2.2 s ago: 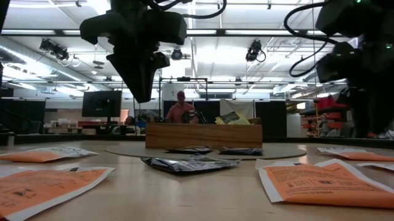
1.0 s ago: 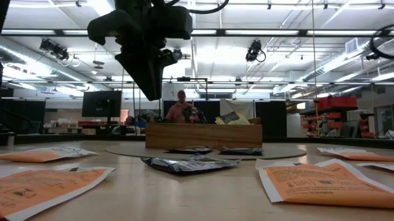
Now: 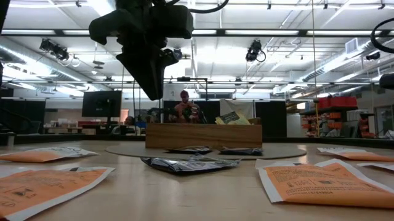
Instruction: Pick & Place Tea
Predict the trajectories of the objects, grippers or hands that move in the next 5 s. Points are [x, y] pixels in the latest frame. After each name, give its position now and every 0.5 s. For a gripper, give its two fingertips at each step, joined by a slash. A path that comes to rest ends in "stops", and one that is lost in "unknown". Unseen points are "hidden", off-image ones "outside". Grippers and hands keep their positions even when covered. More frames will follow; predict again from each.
dark green tea packet: hidden hidden hidden hidden [318, 93] [292, 80] [267, 68] [254, 61] [253, 61] [252, 62] [245, 71]
robot's left gripper: [160, 99]/[155, 98] [160, 99]/[155, 98] [160, 99]/[156, 98] [162, 98]/[158, 98] [188, 90]/[186, 89] [235, 58]/[237, 56] [247, 42]/[251, 37] [244, 46]/[251, 39] [245, 45]/[249, 41] [247, 42]/[247, 42] [240, 52]/[240, 52]
robot's right gripper: outside outside outside outside [320, 85]/[320, 85] [287, 69]/[287, 69] [269, 60]/[269, 60] [263, 56]/[263, 56] [261, 55]/[261, 55] [261, 55]/[261, 55] [255, 43]/[255, 36]

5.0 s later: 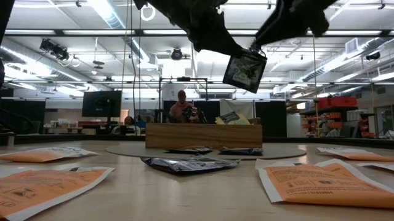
dark green tea packet: [245, 71] [238, 74] [232, 93] [219, 68] [215, 63] [215, 63] [214, 63] [212, 63] [209, 73] [207, 89] [206, 104]
robot's left gripper: [240, 52]/[240, 52] [234, 56]/[234, 56] [227, 75]/[227, 75] [212, 53]/[212, 53] [208, 49]/[208, 49] [208, 47]/[208, 47] [207, 51]/[207, 51] [206, 54]/[206, 54] [196, 65]/[198, 65] [183, 80]/[186, 82] [179, 75]/[181, 76]
robot's right gripper: [255, 43]/[255, 36] [258, 43]/[253, 39] [257, 46]/[253, 42] [238, 41]/[233, 43] [224, 31]/[220, 37] [222, 50]/[218, 55] [224, 55]/[221, 57] [220, 53]/[219, 53] [217, 57]/[217, 57] [210, 83]/[210, 83] [208, 99]/[208, 99]

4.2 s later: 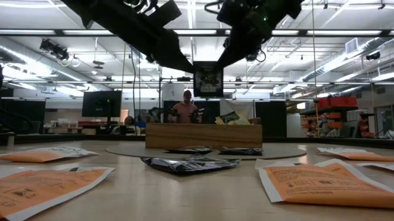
dark green tea packet: [208, 79] [207, 95] [205, 110] [203, 122] [202, 126] stops
robot's left gripper: [191, 69]/[194, 70] [180, 80]/[183, 82] [178, 75]/[180, 76] [178, 75]/[180, 76] [178, 75]/[180, 76] [177, 76]/[179, 78] [174, 80]/[176, 81] stops
robot's right gripper: [215, 69]/[215, 69] [208, 94]/[208, 94] [207, 106]/[207, 106] [206, 107]/[205, 107] [209, 100]/[208, 100] [247, 101]/[245, 102] [253, 127]/[253, 129] [252, 145]/[250, 142] [258, 148]/[254, 145] [256, 152]/[253, 149] [256, 152]/[254, 151]

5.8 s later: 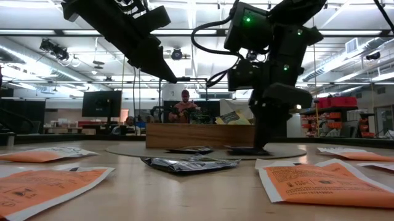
dark purple tea packet: [248, 150] [237, 130] [225, 109] [220, 109] [223, 141] [224, 147] [223, 147] [223, 147] [222, 148] [224, 148] [230, 147]
dark foil tea packet: [190, 150] [190, 150] [190, 150] [190, 150] [191, 149] [191, 149] [191, 149] [191, 149] [191, 148] [193, 148] [198, 149]
robot's left gripper: [175, 79]/[177, 81] [176, 80]/[178, 81] [185, 69]/[188, 68] [189, 65]/[192, 63] [189, 67]/[191, 65] [186, 72]/[188, 70] [183, 76]/[185, 75] [181, 79]/[183, 77] stops
robot's right gripper: [257, 148]/[257, 148] [250, 125]/[250, 125] [229, 90]/[229, 90] [216, 66]/[216, 66] [212, 63]/[212, 63] [229, 96]/[228, 94] [223, 129]/[232, 128] [223, 148]/[233, 146] [226, 152]/[234, 150] [231, 150]/[231, 150] [235, 128]/[235, 128]

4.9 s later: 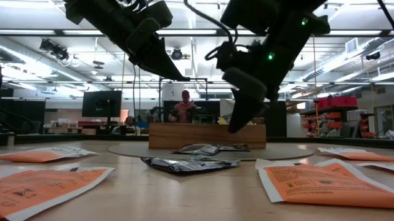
dark purple tea packet: [230, 147] [230, 147] [229, 148] [228, 148] [225, 149] [222, 150] [218, 144] [215, 137] [208, 132] [203, 131] [202, 129]
dark foil tea packet: [198, 149] [198, 149] [197, 149] [196, 149] [194, 150] [193, 151] [192, 151] [191, 151] [187, 153] [188, 156] [188, 156]
robot's left gripper: [180, 79]/[182, 78] [180, 79]/[182, 78] [180, 80]/[181, 79] [179, 81]/[180, 80] [179, 81]/[180, 80] [179, 81]/[180, 80] [179, 82]/[180, 81] [178, 82]/[179, 81] [180, 86]/[179, 84] [186, 94]/[180, 87] [197, 119]/[193, 115]
robot's right gripper: [231, 131]/[231, 131] [252, 139]/[258, 138] [235, 136]/[254, 138] [231, 147]/[248, 148] [237, 148]/[244, 148] [240, 146]/[240, 146] [237, 131]/[237, 131] [231, 116]/[231, 116] [224, 111]/[224, 111] [217, 106]/[217, 106] [214, 103]/[214, 103]

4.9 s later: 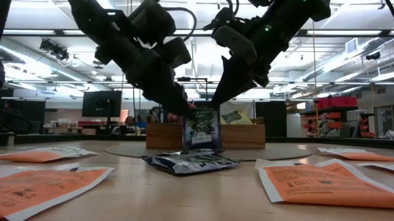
dark purple tea packet: [202, 130] [202, 128] [201, 127] [205, 102] [201, 81] [197, 73] [197, 72] [198, 70] [203, 80] [203, 96] [204, 99]
robot's left gripper: [196, 117]/[191, 113] [196, 118]/[194, 116] [194, 115]/[194, 115] [197, 95]/[197, 95] [187, 67]/[187, 67] [188, 66]/[188, 66] [190, 63]/[190, 63] [190, 63]/[190, 62] [185, 75]/[185, 74] [182, 79]/[181, 78] [182, 78]/[181, 76]
robot's right gripper: [214, 103]/[214, 103] [214, 103]/[214, 103] [212, 89]/[214, 90] [215, 58]/[216, 63] [201, 51]/[204, 56] [198, 50]/[200, 57] [200, 54]/[201, 57] [199, 55]/[199, 55] [203, 66]/[203, 66] [205, 82]/[205, 82] [207, 85]/[207, 85]

